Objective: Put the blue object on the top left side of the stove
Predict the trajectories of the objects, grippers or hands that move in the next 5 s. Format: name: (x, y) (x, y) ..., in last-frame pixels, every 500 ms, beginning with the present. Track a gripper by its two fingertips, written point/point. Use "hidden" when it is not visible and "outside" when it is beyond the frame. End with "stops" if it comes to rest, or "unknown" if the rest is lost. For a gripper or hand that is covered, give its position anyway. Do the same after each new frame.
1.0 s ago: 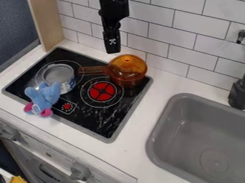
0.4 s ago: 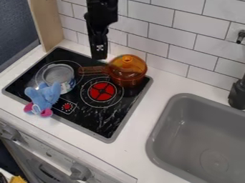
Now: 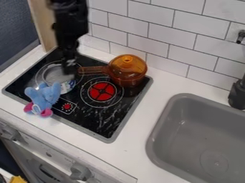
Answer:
blue plush elephant: (42, 99) (42, 99) (41, 100) (42, 103) (44, 104) (46, 106) (45, 88) (44, 65) (44, 42) (50, 46) (57, 49)
black robot gripper: (70, 74)/(64, 58) (41, 101)/(31, 82) (36, 115)/(22, 96) (43, 119)/(31, 102) (41, 117)/(32, 107) (40, 116)/(33, 109) (40, 98)/(33, 92) (39, 75)/(33, 69) (38, 52)/(33, 47) (43, 54)/(37, 47) (47, 55)/(41, 48)

